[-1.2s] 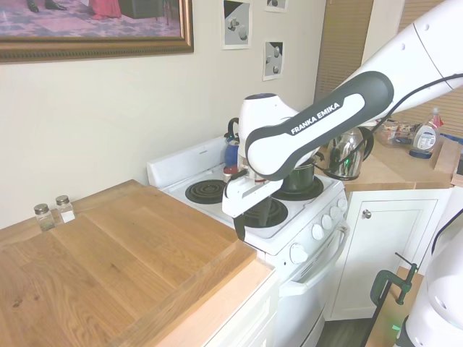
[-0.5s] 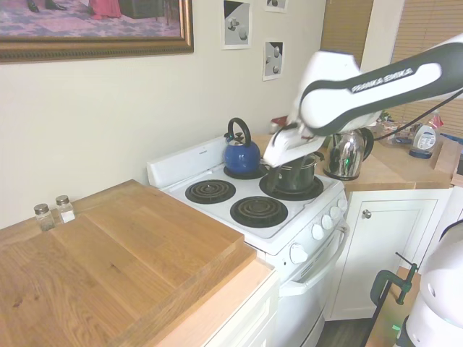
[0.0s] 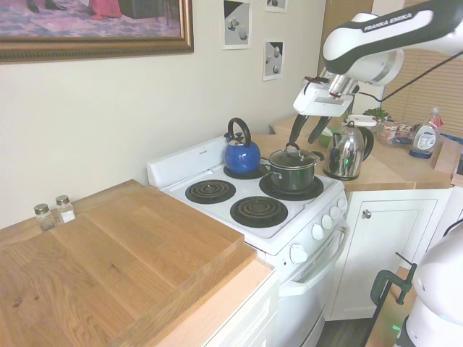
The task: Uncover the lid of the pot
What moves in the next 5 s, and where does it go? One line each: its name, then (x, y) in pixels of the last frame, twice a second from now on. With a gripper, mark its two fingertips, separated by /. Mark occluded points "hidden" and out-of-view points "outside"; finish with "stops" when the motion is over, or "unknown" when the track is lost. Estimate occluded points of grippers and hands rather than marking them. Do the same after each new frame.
glass pot lid with black handle: (293, 157) (293, 157) (293, 157) (293, 157) (293, 157) (293, 156) (300, 143) (274, 141) (225, 164) (199, 194) (173, 225)
robot gripper: (292, 143)/(310, 142) (290, 144)/(307, 142) (288, 145)/(305, 141) (289, 149)/(301, 146) (293, 148)/(298, 147) (294, 147)/(298, 147) (300, 132)/(304, 132) (273, 128)/(278, 127) (223, 149)/(228, 147) (195, 181)/(200, 180) (167, 214)/(172, 212)

